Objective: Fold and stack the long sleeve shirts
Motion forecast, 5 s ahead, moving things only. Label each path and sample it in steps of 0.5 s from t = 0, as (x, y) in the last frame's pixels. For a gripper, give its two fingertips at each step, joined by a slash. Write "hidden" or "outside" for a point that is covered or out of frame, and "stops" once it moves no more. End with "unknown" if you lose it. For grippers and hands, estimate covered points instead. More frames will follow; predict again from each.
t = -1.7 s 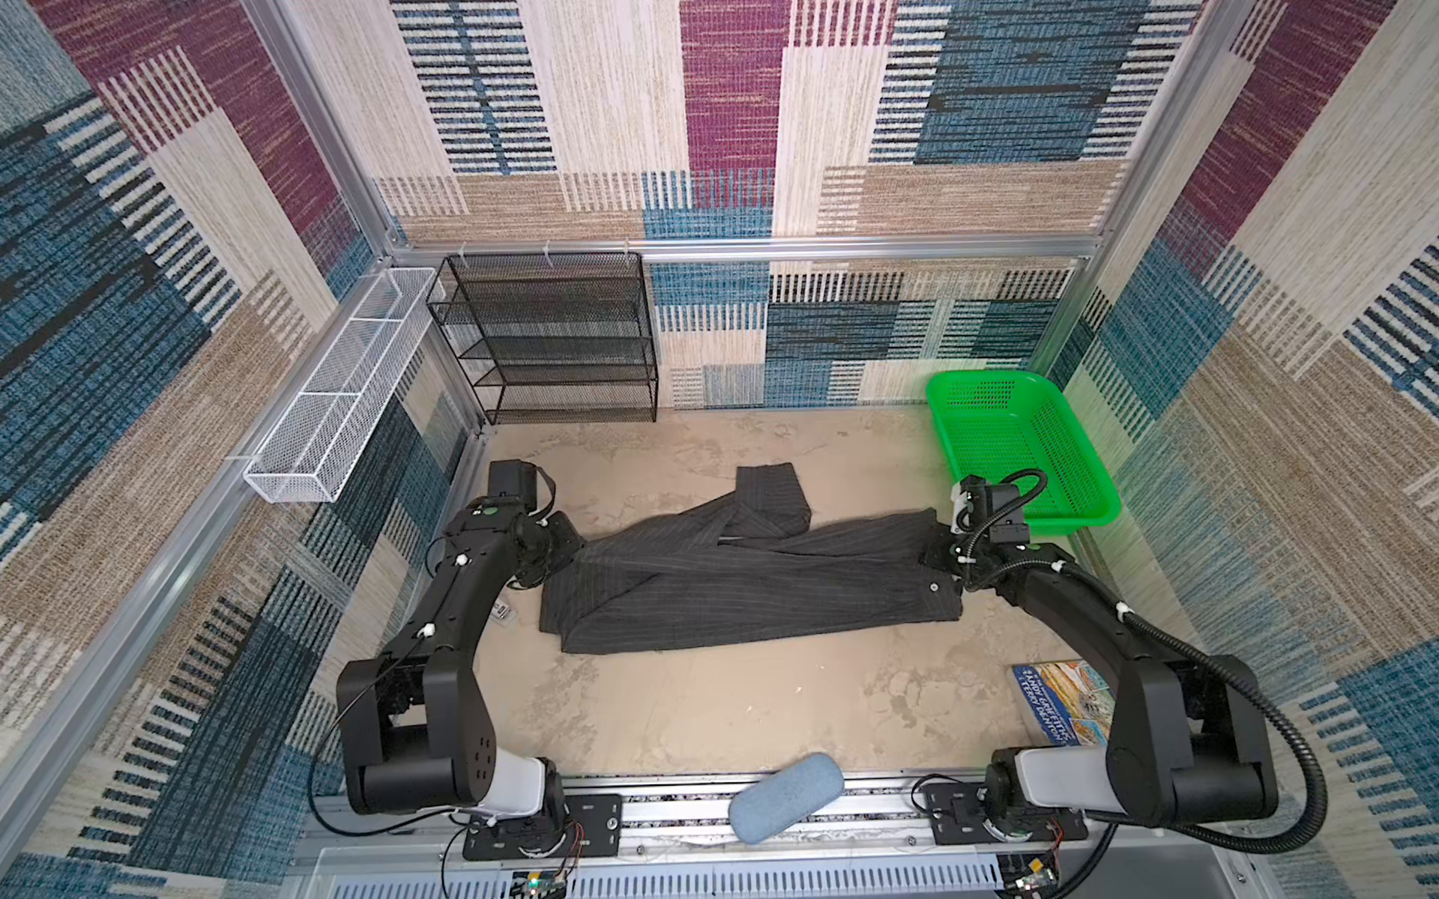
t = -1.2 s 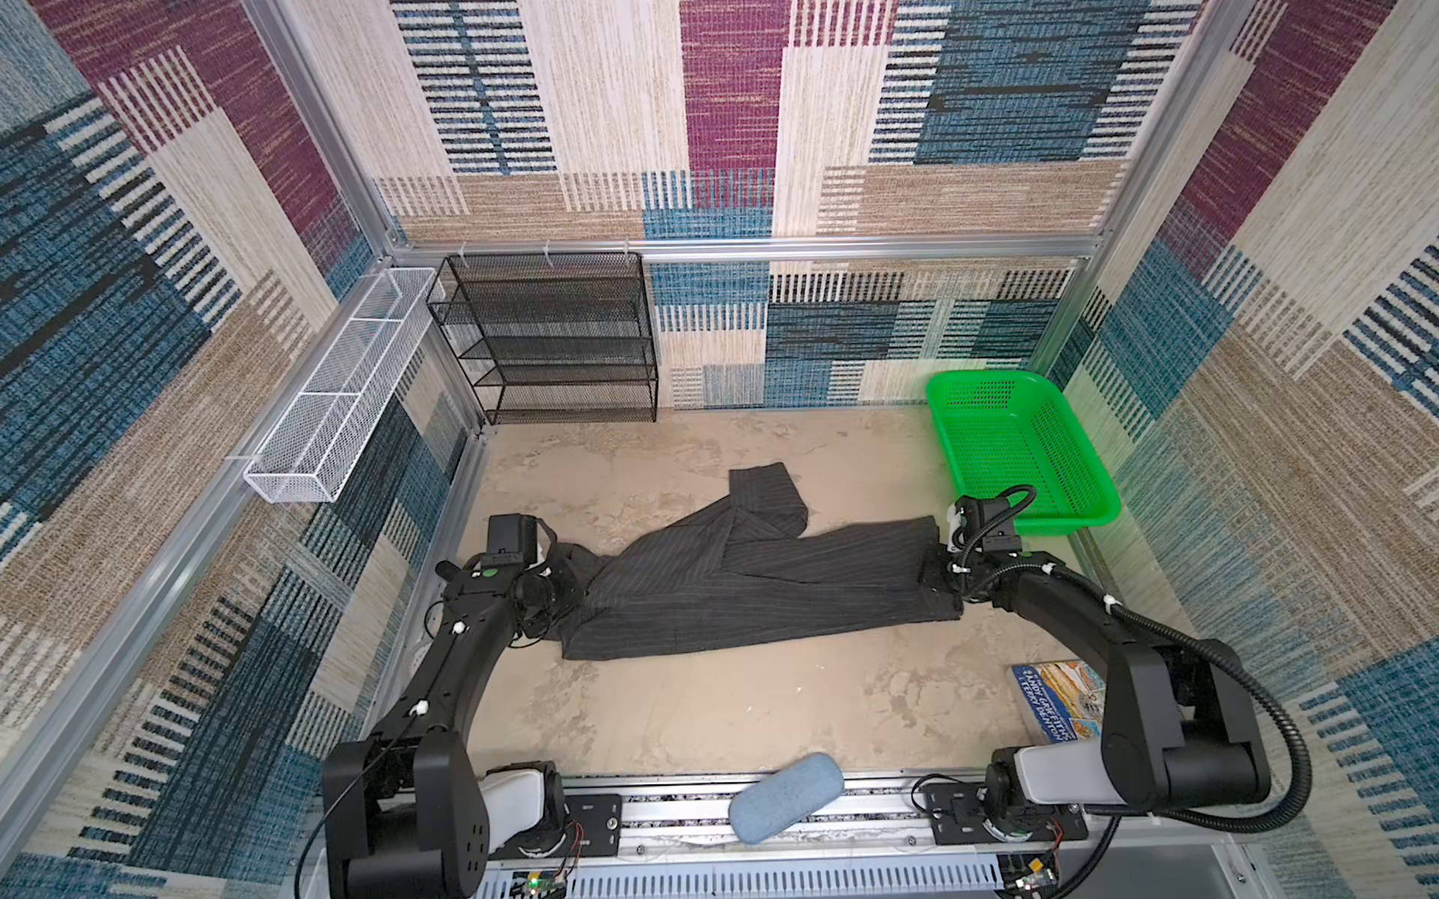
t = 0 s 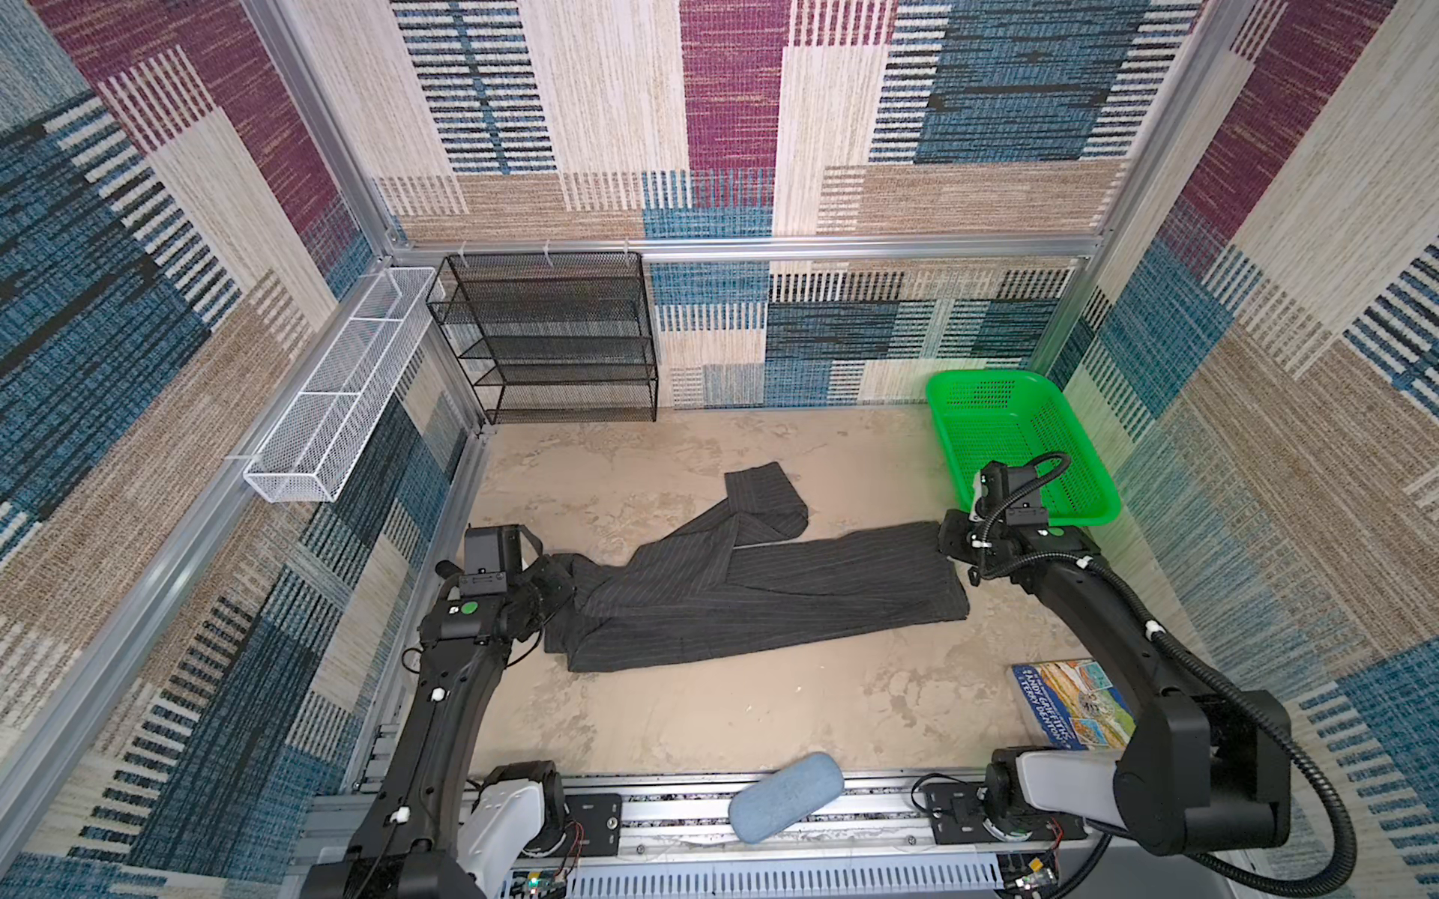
robot's left gripper: (559, 593)/(571, 580) (614, 582)/(614, 582) (617, 619)/(617, 619) (615, 595)/(615, 595) (621, 605)/(621, 605) (621, 606)/(621, 606) (622, 604)/(622, 604) (628, 587)/(628, 587) (626, 585)/(626, 585) (627, 600)/(627, 600) (625, 611)/(625, 611)
robot's right gripper: (937, 533)/(965, 542) (887, 560)/(909, 567) (878, 512)/(901, 517) (752, 466)/(777, 466) (718, 482)/(742, 480) (734, 475)/(738, 474) (724, 465)/(725, 465) (716, 418)/(716, 418) (756, 443)/(757, 443) (813, 461)/(814, 460) (814, 430)/(815, 429)

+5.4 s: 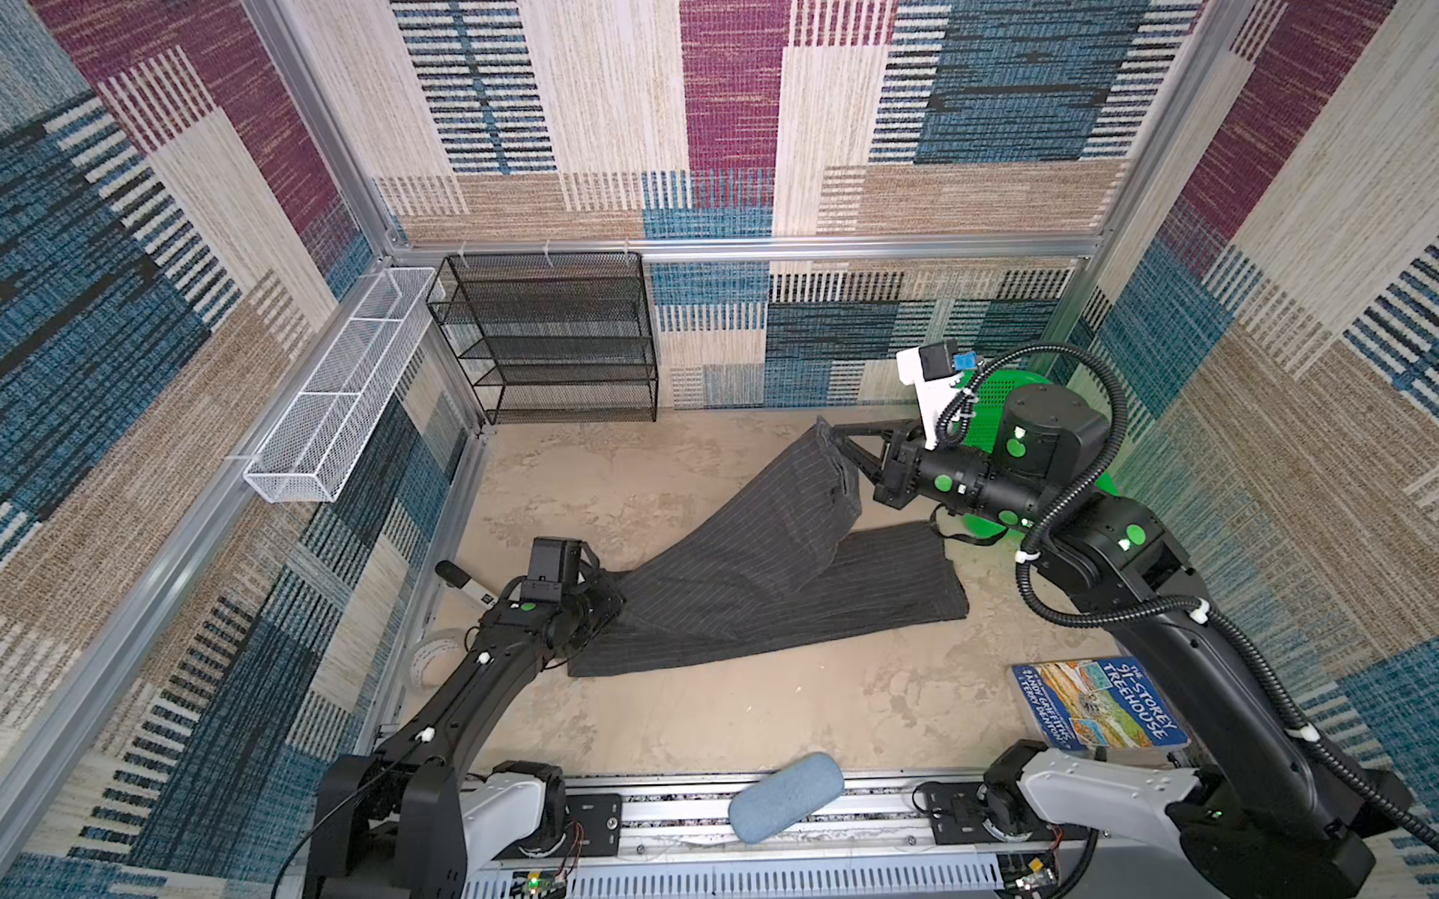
dark grey pinstriped long sleeve shirt: (762, 571) (760, 589) stops
robot's left gripper: (620, 601)/(620, 601) (637, 582)/(637, 582) (639, 602)/(639, 602) (628, 613)/(628, 613) (628, 597)/(628, 597) (626, 596)/(626, 596) (623, 597)/(623, 597) (644, 615)/(656, 605) (661, 610)/(676, 602) (658, 609)/(663, 606) (647, 619)/(647, 619)
robot's right gripper: (832, 433)/(833, 433) (821, 479)/(821, 479) (840, 495)/(841, 494) (894, 520)/(895, 520) (910, 538)/(914, 538) (918, 497)/(920, 497) (915, 508)/(950, 508) (892, 524)/(911, 526) (881, 539)/(891, 540) (881, 553)/(889, 554) (888, 539)/(895, 540)

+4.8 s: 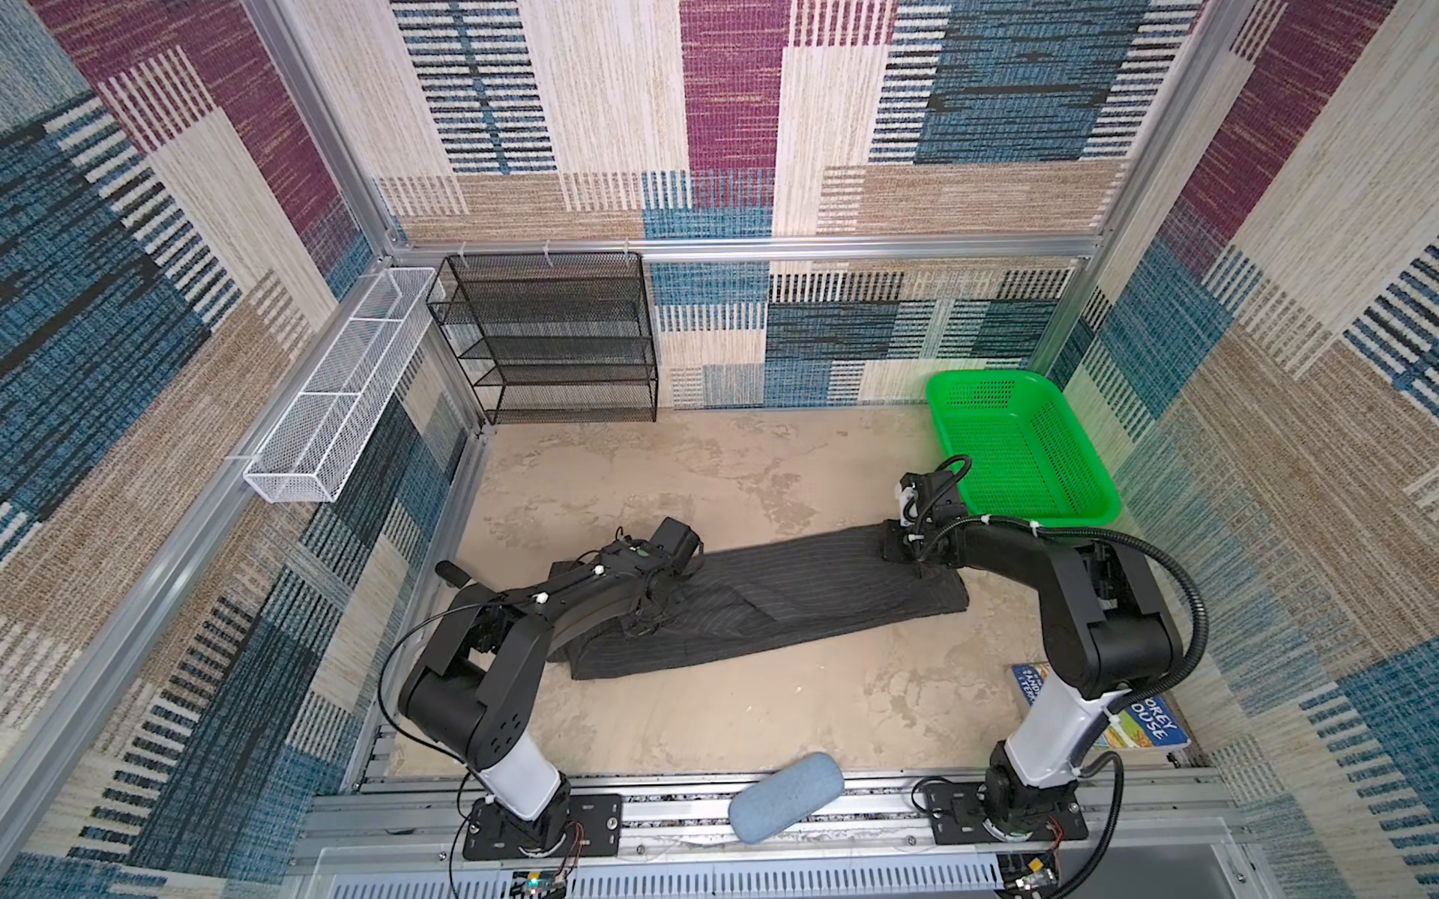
robot's left gripper: (654, 617)/(654, 617) (628, 624)/(629, 624) (629, 611)/(643, 603) (622, 598)/(640, 589) (625, 595)/(626, 595) (602, 619)/(603, 619) (605, 631)/(624, 617) (708, 620)/(730, 615) (742, 609)/(764, 616) (732, 603)/(753, 613) (735, 606)/(735, 606)

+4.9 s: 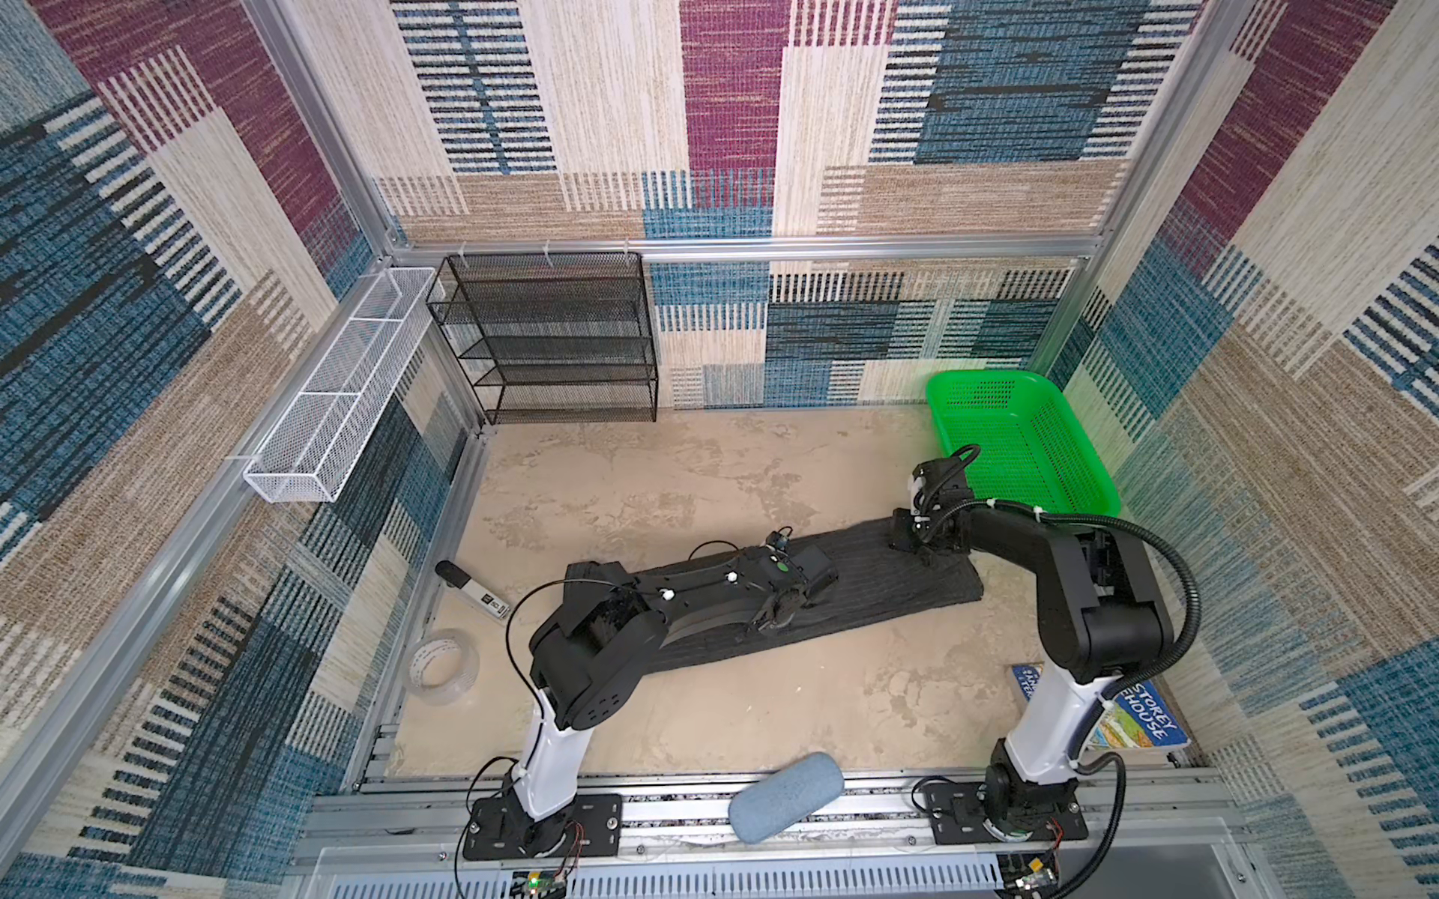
robot's left gripper: (736, 604)/(738, 605) (728, 631)/(729, 631) (713, 653)/(715, 653) (676, 664)/(695, 667) (619, 627)/(628, 623) (570, 642)/(576, 638) (608, 610)/(612, 608) (630, 616)/(631, 615) (586, 641)/(586, 640) (588, 601)/(588, 601) (589, 602)/(589, 602)
robot's right gripper: (897, 538)/(899, 538) (896, 533)/(898, 533) (896, 532)/(898, 532) (894, 514)/(916, 517) (851, 563)/(862, 564) (859, 573)/(877, 574) (856, 549)/(876, 549) (843, 571)/(857, 571) (851, 568)/(867, 567) (857, 556)/(878, 555) (873, 562)/(890, 562)

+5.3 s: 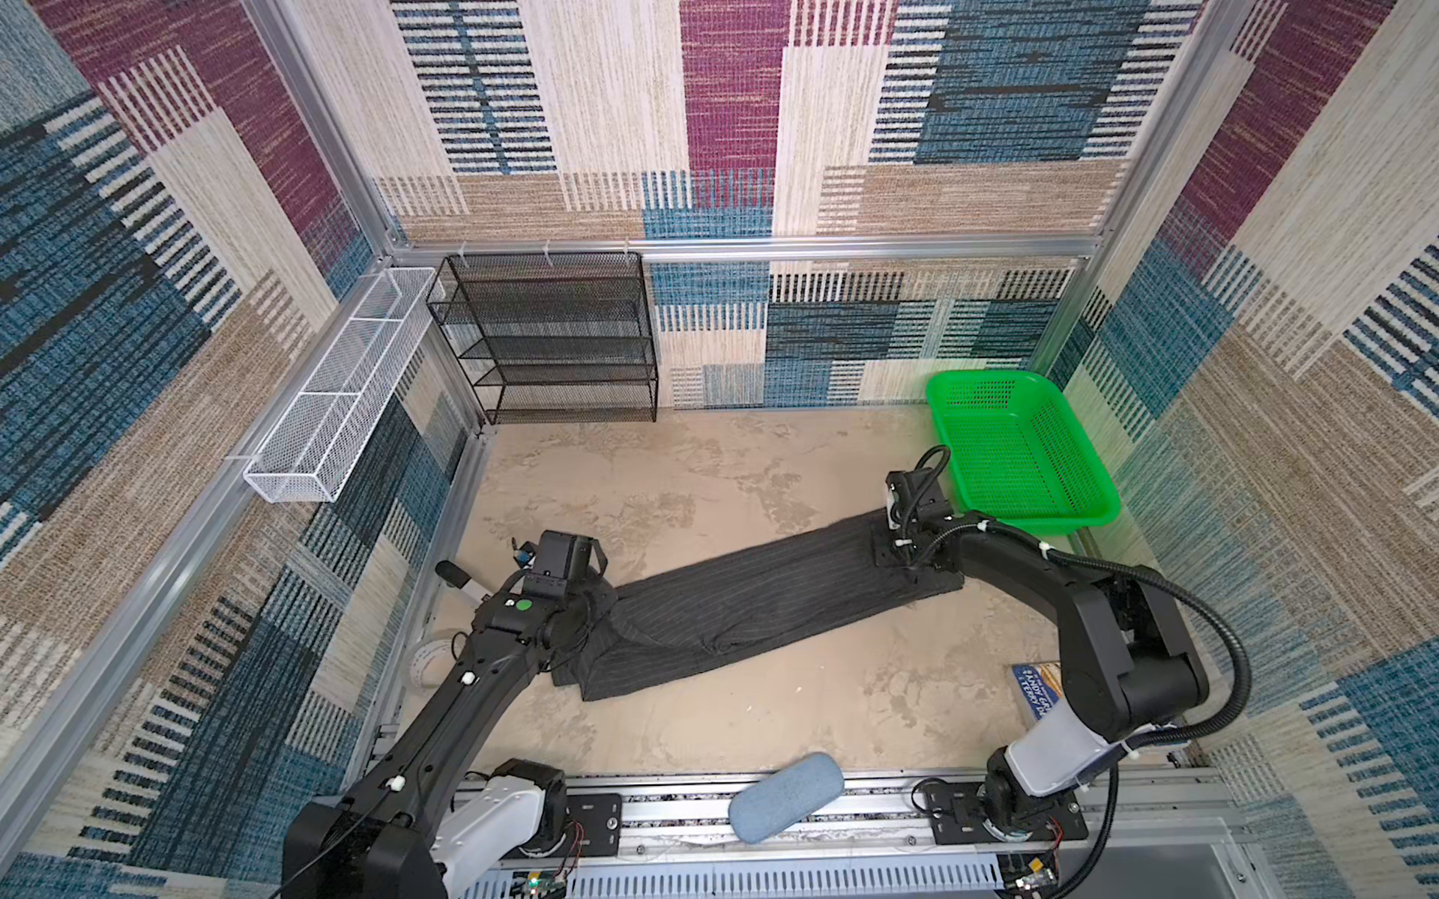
dark grey pinstriped long sleeve shirt: (751, 598) (751, 598) (749, 575) (733, 563) (724, 570) (722, 571) (760, 565) (773, 575) (767, 571) stops
robot's left gripper: (599, 602)/(599, 602) (634, 622)/(634, 622) (617, 595)/(617, 595) (637, 513)/(637, 513) (612, 512)/(614, 510) (669, 548)/(669, 548) (747, 514)/(747, 514) (779, 478)/(780, 477) (749, 469)/(753, 468) (721, 499)/(723, 498) (719, 491)/(721, 490)
robot's right gripper: (876, 548)/(896, 547) (877, 548)/(898, 547) (877, 554)/(896, 554) (837, 590)/(855, 591) (825, 595)/(847, 596) (823, 613)/(842, 612) (820, 633)/(839, 636) (810, 667)/(830, 669) (785, 650)/(807, 651) (790, 601)/(803, 601) (769, 608)/(774, 607)

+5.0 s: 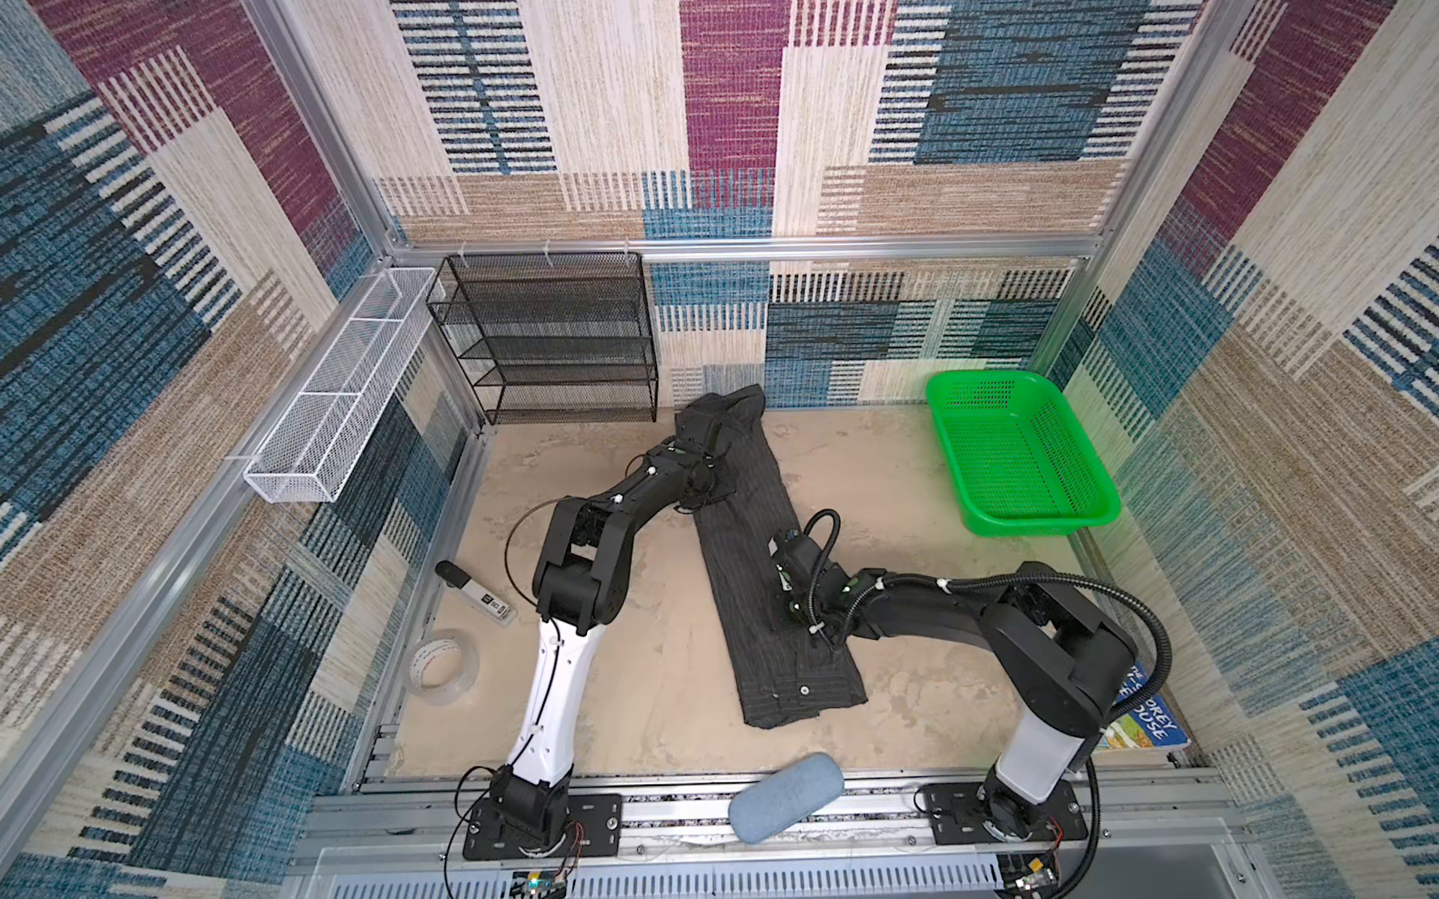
dark grey pinstriped long sleeve shirt: (760, 564) (760, 571) (760, 573) (760, 573) (760, 573) (758, 573) (756, 573) (754, 570) (749, 560) (740, 541) (733, 526)
robot's left gripper: (719, 491)/(721, 490) (709, 498)/(729, 490) (677, 657)/(716, 638) (720, 698)/(757, 682) (739, 713)/(770, 699) (748, 717)/(778, 702) (732, 732)/(766, 716) (751, 732)/(758, 729) (734, 712)/(735, 712) (724, 647)/(725, 647) (711, 591)/(712, 590)
robot's right gripper: (769, 608)/(774, 607) (750, 592)/(780, 588) (821, 658)/(857, 663) (823, 685)/(852, 693) (826, 700)/(849, 708) (821, 699)/(833, 704) (822, 694)/(826, 696) (822, 694)/(825, 696) (815, 677)/(818, 678) (797, 643)/(800, 644) (764, 585)/(766, 586)

